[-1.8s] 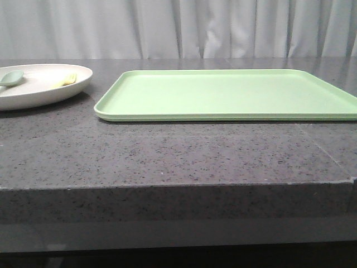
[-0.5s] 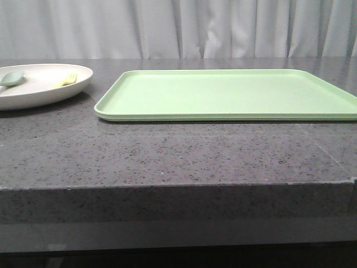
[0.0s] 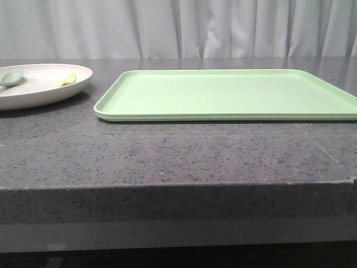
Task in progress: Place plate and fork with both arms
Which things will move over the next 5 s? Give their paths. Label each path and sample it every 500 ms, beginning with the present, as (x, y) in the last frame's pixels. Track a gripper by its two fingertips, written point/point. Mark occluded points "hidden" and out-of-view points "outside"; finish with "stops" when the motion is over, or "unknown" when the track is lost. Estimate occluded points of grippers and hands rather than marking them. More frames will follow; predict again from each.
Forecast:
pale pink plate: (24, 87) (24, 87) (24, 87) (24, 87) (24, 87) (24, 87) (24, 87) (24, 87) (25, 85) (29, 82) (32, 78)
yellow fork: (62, 83) (62, 83) (62, 83) (62, 83) (62, 83) (62, 83) (62, 83) (62, 83) (63, 82) (67, 79) (71, 76)
pale green spoon: (4, 82) (4, 82) (4, 82) (4, 82) (4, 82) (4, 82) (4, 82) (4, 82) (5, 81) (7, 77) (9, 73)

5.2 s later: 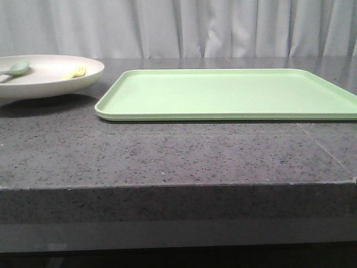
pale pink plate: (33, 76) (113, 36) (191, 42) (210, 59) (210, 70) (209, 81) (209, 87) stops
yellow fork: (73, 75) (155, 33) (225, 43) (240, 59) (240, 70) (239, 81) (239, 87) stops
pale green spoon: (9, 71) (89, 32) (161, 40) (179, 55) (180, 66) (180, 76) (180, 82) stops
robot's left gripper: outside (42, 35)/(44, 34) (126, 40)/(128, 39) (145, 60)/(146, 60) (145, 86)/(146, 85) (137, 88)/(156, 78) (122, 36)/(150, 22) outside outside outside outside

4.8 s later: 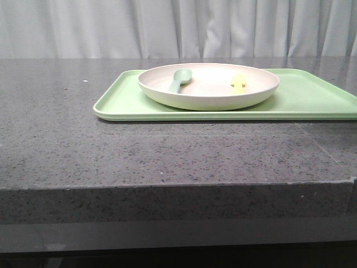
yellow fork: (239, 87) (239, 87) (239, 87) (239, 87) (241, 86) (244, 85) (244, 84) (242, 78) (275, 38) (318, 17) (331, 60)
robot's right gripper: outside (242, 14)/(281, 15) (218, 53)/(251, 53) (236, 59)/(269, 60) (233, 83)/(264, 83) (241, 83)/(254, 83) (244, 83)/(251, 83) (241, 84)/(247, 84) (258, 21)/(264, 22) (332, 14)/(339, 14) (331, 59)/(338, 60)

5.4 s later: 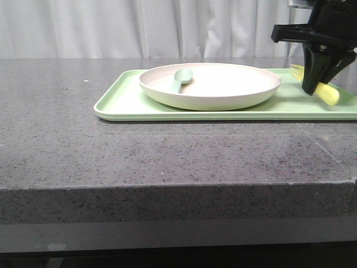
yellow fork: (316, 85) (316, 93) (319, 95) stops
robot's right gripper: (313, 84)/(319, 85) (307, 91)/(320, 92) (297, 90)/(327, 93) (321, 44)/(355, 45) outside outside outside outside stops

